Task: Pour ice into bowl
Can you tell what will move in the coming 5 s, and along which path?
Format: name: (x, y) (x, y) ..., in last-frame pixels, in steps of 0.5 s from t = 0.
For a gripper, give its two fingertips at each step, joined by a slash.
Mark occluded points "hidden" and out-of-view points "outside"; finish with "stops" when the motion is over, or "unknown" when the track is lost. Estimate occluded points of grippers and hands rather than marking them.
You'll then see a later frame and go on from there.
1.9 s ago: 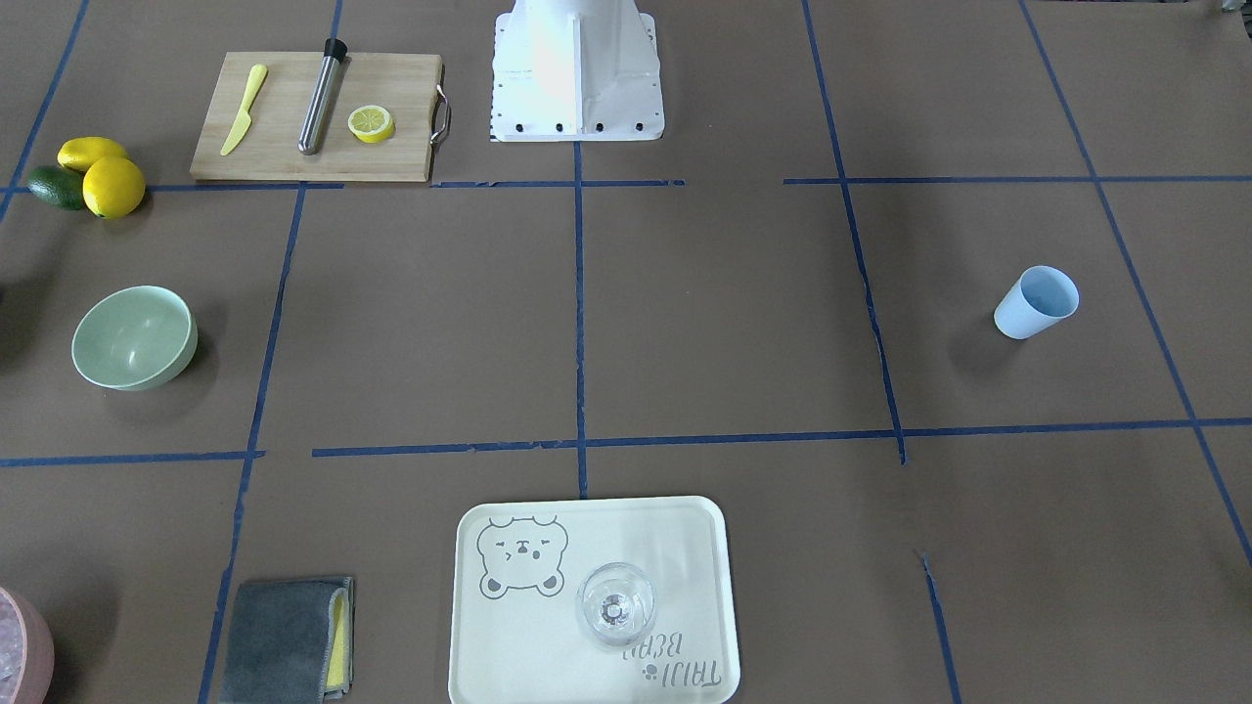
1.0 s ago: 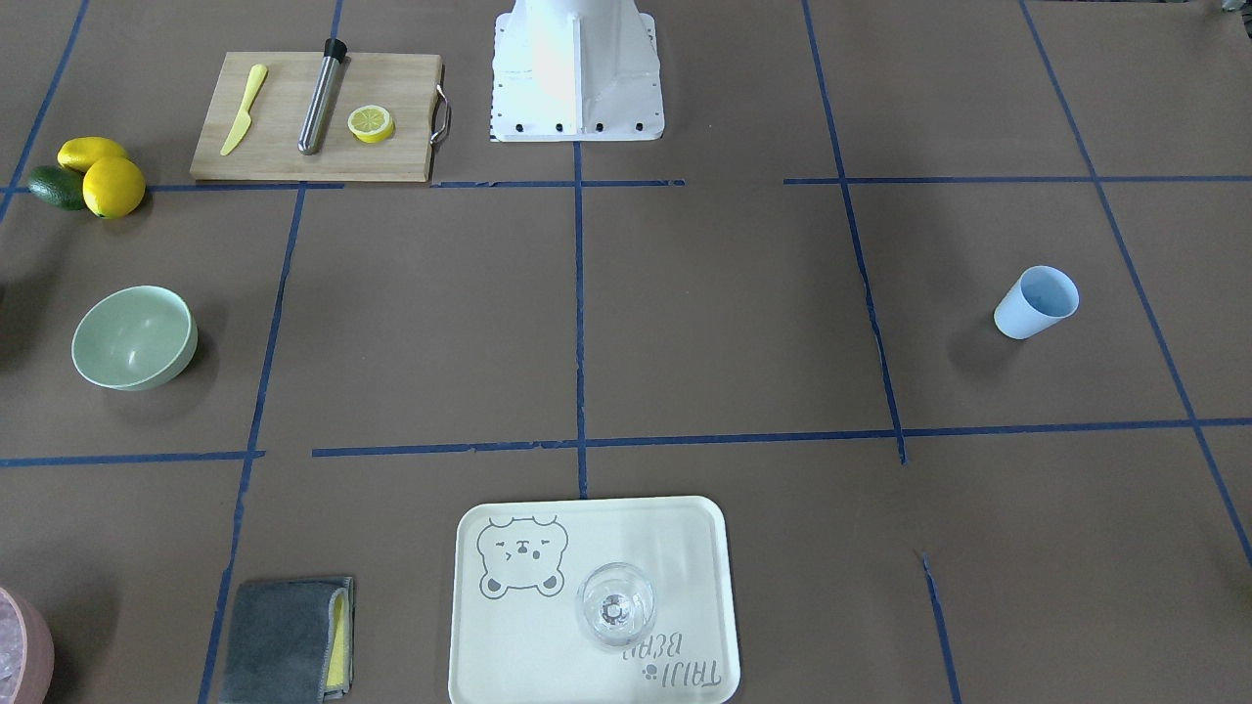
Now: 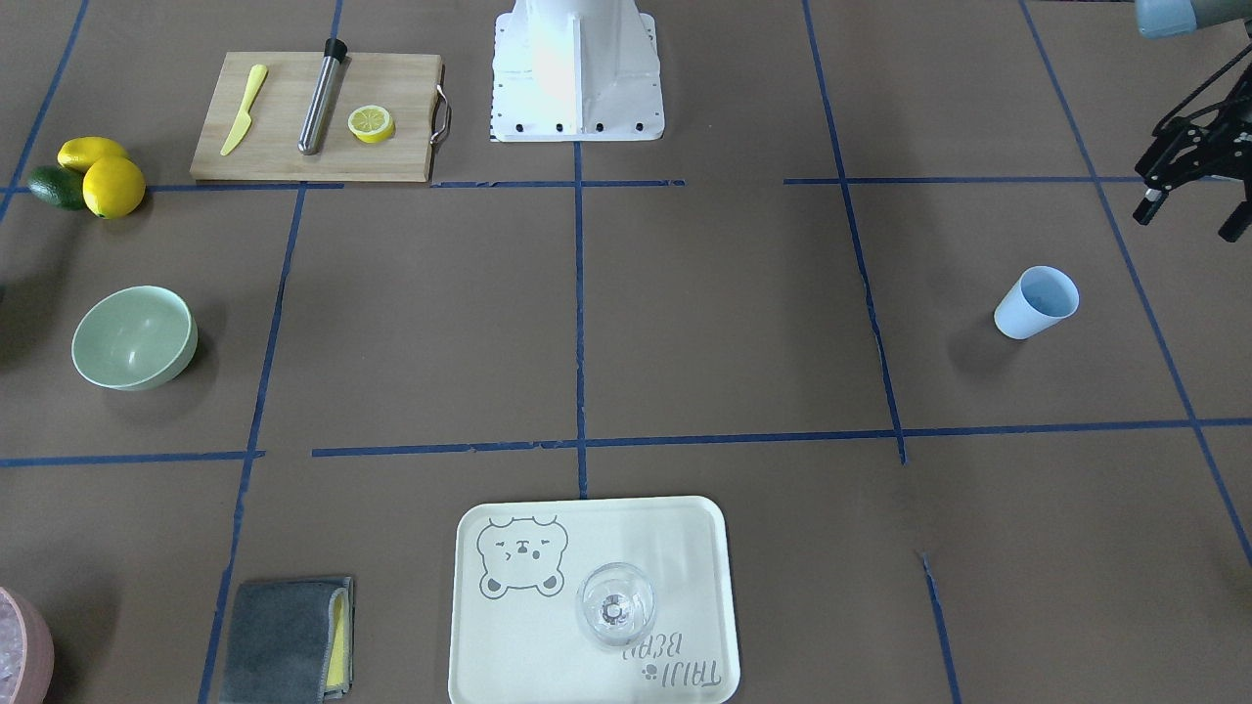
light green bowl: (135, 338) (135, 338) (135, 338) (135, 338) (135, 338) (153, 322) (198, 304) (293, 315) (412, 298) (521, 281) (588, 268)
robot's left gripper: (1224, 237)/(1144, 221) (1130, 224)/(1063, 211) (1126, 227)/(1058, 219) (1124, 230)/(1055, 224) (1127, 231)/(1058, 225) (1125, 234)/(1056, 229) (1108, 228)/(1041, 224) (1083, 242)/(1021, 243) (1075, 265)/(1013, 267) (1062, 292)/(1000, 296) (1063, 304)/(1001, 310)
robot's right gripper: outside outside (65, 318)/(1, 317) (117, 328)/(52, 327) (119, 341)/(80, 340) (124, 327)/(121, 327) (160, 311)/(158, 312) (263, 319)/(261, 319) (399, 298)/(396, 298) (486, 279)/(483, 279) (545, 269)/(543, 269)

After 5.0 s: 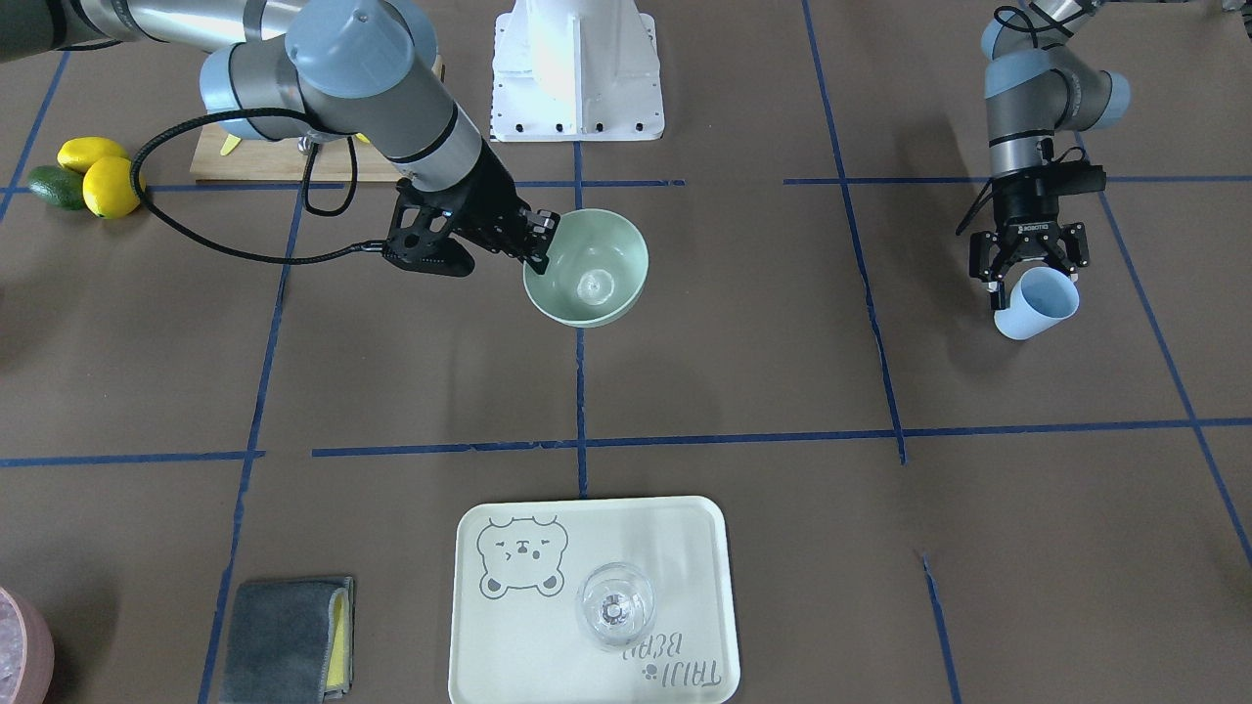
light green bowl: (585, 268) (617, 272) (650, 276) (688, 286) (717, 296) (728, 303) stops
light blue cup: (1035, 303) (1035, 305) (1035, 306) (1031, 297) (1019, 285) (994, 276) (963, 277) (932, 279) (901, 278) (869, 273) (850, 269)
robot's left gripper: (1063, 303)/(1001, 310) (1055, 310)/(995, 316) (1053, 318)/(1008, 323) (1052, 315)/(1004, 319) (1040, 301)/(989, 302) (1018, 293)/(962, 289) (1017, 296)/(955, 298) (986, 300)/(925, 309) (929, 285)/(875, 300) (885, 277)/(839, 295) (880, 268)/(850, 291)
robot's right gripper: (542, 269)/(539, 268) (572, 275)/(569, 274) (604, 276)/(601, 275) (633, 278)/(629, 277) (676, 296)/(673, 295) (691, 297)/(675, 295) (688, 301)/(623, 295) (594, 303)/(528, 300) (567, 303)/(501, 301) (556, 303)/(491, 301) (548, 287)/(483, 288)

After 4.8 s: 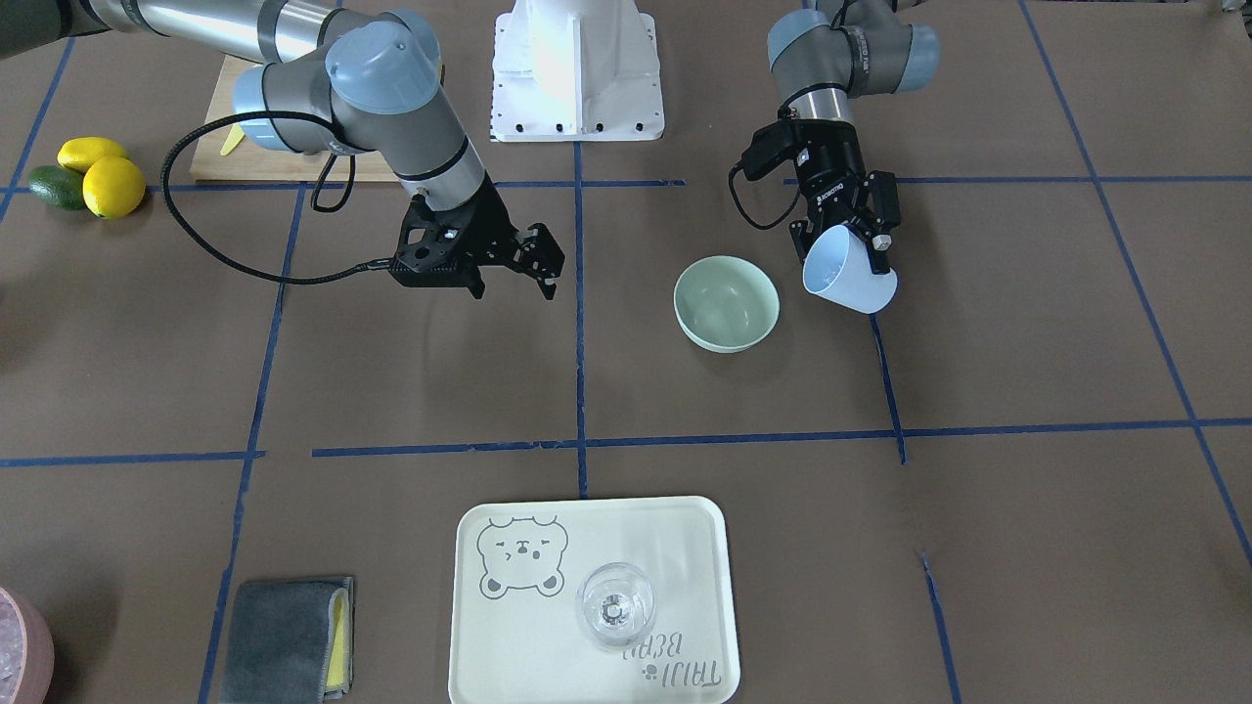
light blue cup: (849, 270) (853, 266) (853, 260) (853, 256) (853, 253) (853, 251) (856, 254) (862, 261) (867, 268) (901, 273) (966, 277)
robot's left gripper: (881, 272)/(844, 293) (875, 263)/(857, 287) (867, 256)/(862, 282) (861, 252)/(864, 278) (861, 248)/(869, 274) (861, 247)/(869, 273) (849, 254)/(853, 275) (829, 253)/(826, 264) (866, 272)/(842, 274) (949, 306)/(900, 295) (1039, 305)/(979, 293)
robot's right gripper: (549, 292)/(484, 292) (548, 284)/(483, 285) (550, 283)/(485, 284) (555, 281)/(491, 282) (556, 281)/(492, 282) (558, 281)/(493, 282) (560, 280)/(495, 281) (564, 278)/(500, 279) (594, 266)/(530, 268) (641, 261)/(577, 263) (674, 258)/(610, 260)

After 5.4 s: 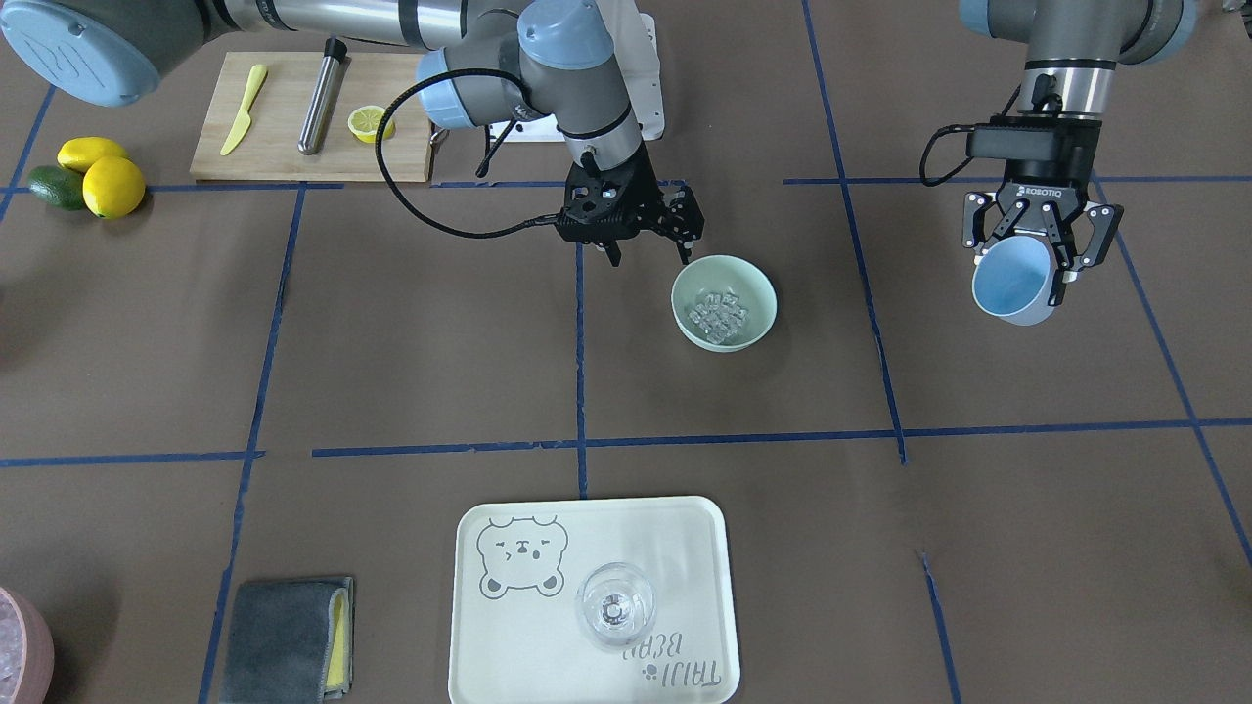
light green bowl: (726, 303) (726, 303) (729, 304) (737, 307) (719, 308) (666, 304) (614, 301) (580, 300) (576, 300) (565, 298) (518, 281)
light blue cup: (1015, 280) (1070, 265) (1106, 257) (1109, 260) (1101, 265) (1076, 273) (1052, 281) (1036, 286) stops
clear ice cubes: (718, 315) (718, 315) (721, 317) (730, 322) (715, 324) (667, 321) (619, 318) (587, 317) (583, 318) (571, 316) (527, 299)
robot's left gripper: (1076, 301)/(1014, 290) (1122, 276)/(1059, 267) (1131, 279)/(1069, 269) (1130, 282)/(1069, 273) (1121, 282)/(1068, 271) (1058, 290)/(1013, 282) (1059, 297)/(1012, 292) (1059, 299)/(1001, 295) (1061, 296)/(995, 291) (1080, 283)/(1011, 278) (1075, 267)/(1002, 258)
robot's right gripper: (701, 271)/(637, 271) (715, 296)/(653, 293) (701, 306)/(659, 303) (684, 311)/(681, 311) (685, 311)/(682, 311) (603, 313)/(599, 313) (543, 310)/(540, 310) (534, 310)/(530, 310) (528, 312)/(525, 312) (531, 309)/(528, 309) (487, 296)/(484, 296)

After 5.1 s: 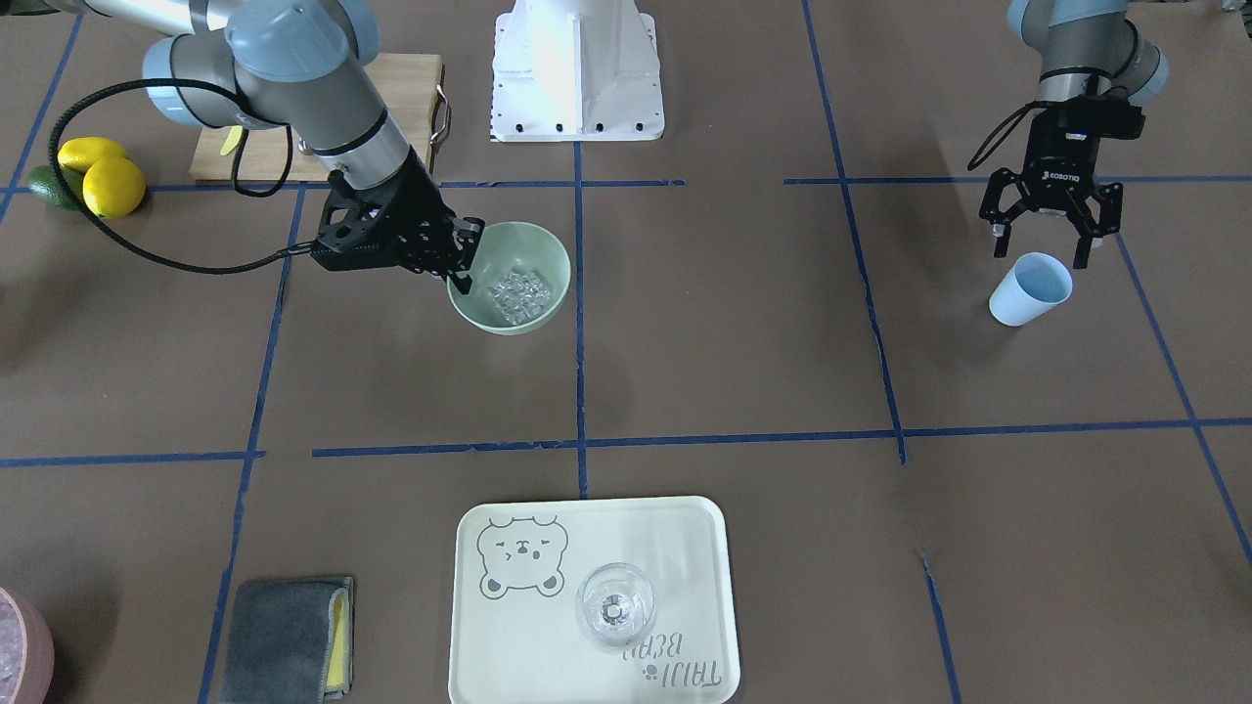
light green bowl: (509, 278) (386, 263) (227, 265) (165, 282) (128, 303) (113, 312) stops
clear ice cubes: (518, 295) (401, 279) (244, 282) (183, 298) (148, 317) (132, 325) stops
robot's left gripper: (1077, 268)/(1002, 258) (1080, 286)/(996, 277) (1123, 333)/(1024, 320) (1202, 350)/(1093, 330) outside/(1246, 315) outside outside outside outside outside outside
robot's right gripper: (469, 291)/(466, 291) (347, 276)/(344, 277) (185, 280)/(181, 281) (93, 280)/(89, 280) (77, 313)/(74, 313) (77, 323)/(71, 324) (87, 312)/(31, 316) outside outside outside outside

